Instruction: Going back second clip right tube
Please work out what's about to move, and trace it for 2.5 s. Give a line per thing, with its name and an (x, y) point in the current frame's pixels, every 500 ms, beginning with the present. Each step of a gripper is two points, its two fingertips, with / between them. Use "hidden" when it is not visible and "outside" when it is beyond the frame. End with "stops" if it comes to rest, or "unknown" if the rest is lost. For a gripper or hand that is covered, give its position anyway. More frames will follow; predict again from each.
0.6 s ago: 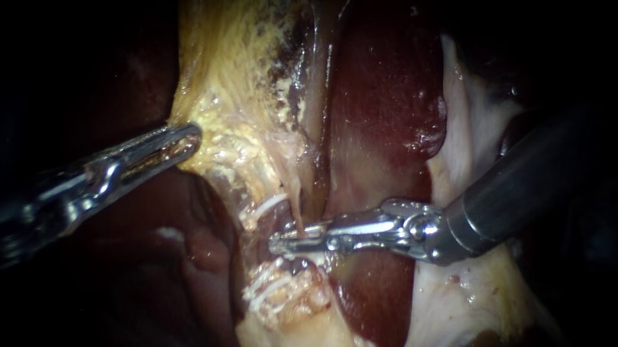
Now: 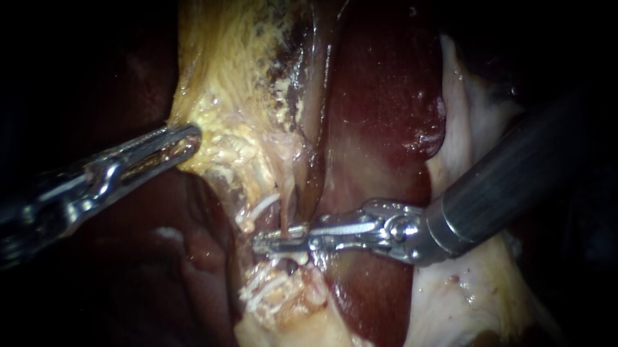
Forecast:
white surgical clip: (278, 242) (288, 240) (297, 238) stops
right gripper: (255, 237)/(255, 250) (267, 233)/(260, 258) (279, 228)/(265, 267) (307, 208)/(298, 253) (335, 187)/(332, 239) (357, 171)/(359, 227)

